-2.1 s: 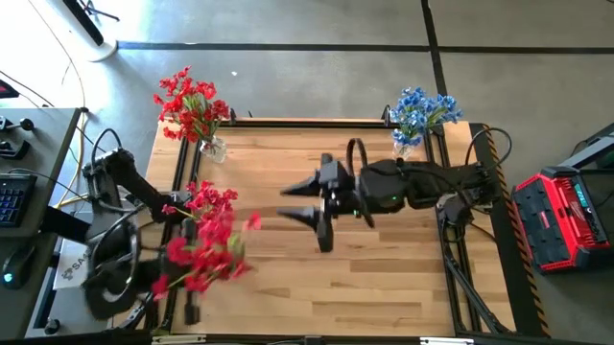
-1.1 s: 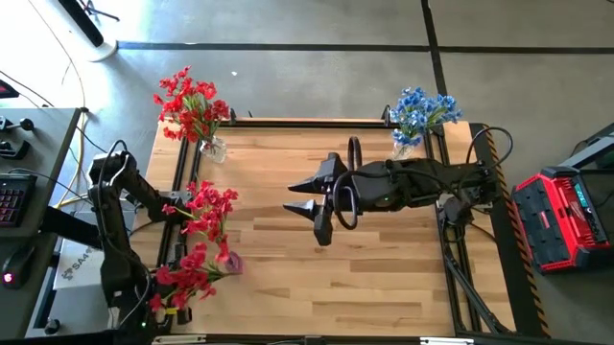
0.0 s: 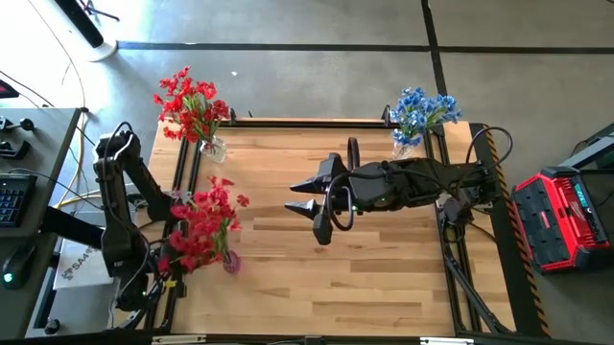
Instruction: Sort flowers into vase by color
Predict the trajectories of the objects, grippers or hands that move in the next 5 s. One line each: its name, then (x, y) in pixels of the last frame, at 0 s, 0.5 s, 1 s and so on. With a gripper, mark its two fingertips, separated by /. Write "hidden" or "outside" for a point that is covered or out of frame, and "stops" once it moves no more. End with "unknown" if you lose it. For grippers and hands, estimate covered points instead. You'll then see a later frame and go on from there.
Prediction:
red flower stem: (196, 243) (192, 249) (202, 258) (212, 267) (232, 291) (223, 307) (215, 322) stops
robot's left gripper: (219, 257)/(219, 257) (215, 259)/(214, 270) (209, 264)/(203, 279) (210, 262)/(203, 278) (207, 261)/(196, 277) (198, 250)/(184, 266) (185, 214)/(170, 231) (180, 201)/(174, 209) (180, 202)/(179, 204) (214, 194)/(214, 194) (201, 170)/(201, 170)
robot's right gripper: (288, 204)/(292, 190) (294, 199)/(300, 187) (297, 208)/(302, 195) (298, 210)/(304, 198) (299, 213)/(305, 200) (301, 215)/(306, 202) (314, 205)/(321, 193) (316, 212)/(321, 203) (311, 218)/(311, 217) (302, 224)/(302, 224) (270, 267)/(270, 267)

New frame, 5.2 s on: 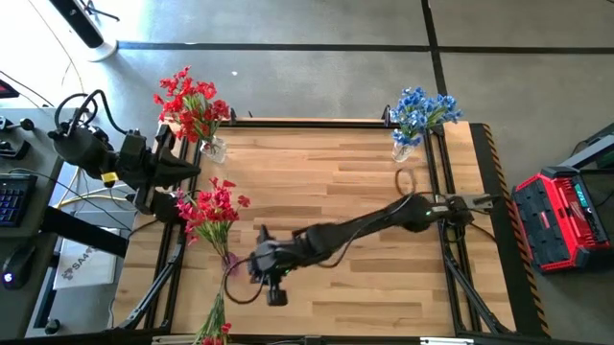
red flower stem: (215, 322) (201, 304) (188, 285) (188, 257) (198, 223) (200, 217) stops
robot's left gripper: (203, 172)/(203, 172) (205, 167)/(205, 167) (211, 171)/(211, 171) (210, 174)/(210, 174) (193, 152)/(193, 152) (188, 148)/(188, 148) (192, 166)/(192, 166) (181, 160)/(181, 160) (183, 160)/(183, 160) (184, 166)/(184, 166) (184, 166)/(184, 166)
robot's right gripper: (255, 280)/(255, 280) (230, 292)/(230, 292) (218, 291)/(218, 291) (212, 260)/(212, 260) (217, 255)/(217, 255) (243, 230)/(243, 230) (296, 202)/(296, 202) (324, 175)/(324, 175) (345, 148)/(345, 148) (383, 131)/(383, 131) (358, 146)/(358, 146)

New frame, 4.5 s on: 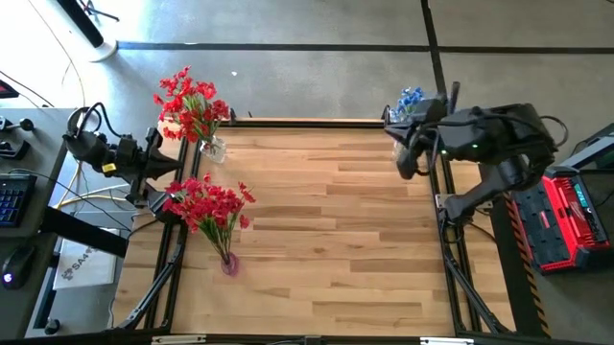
robot's left gripper: (184, 166)/(184, 166) (184, 166)/(184, 166) (185, 168)/(185, 168) (196, 176)/(196, 176) (197, 168)/(197, 168) (209, 179)/(209, 179) (208, 166)/(208, 166) (211, 175)/(211, 175) (217, 184)/(217, 184) (228, 191)/(228, 191) (231, 188)/(231, 188)
robot's right gripper: (383, 131)/(383, 131) (358, 146)/(358, 146) (326, 185)/(326, 185) (380, 171)/(380, 171) (383, 179)/(383, 179) (383, 177)/(383, 177) (383, 176)/(383, 176) (383, 177)/(383, 177) (383, 179)/(383, 179) stops

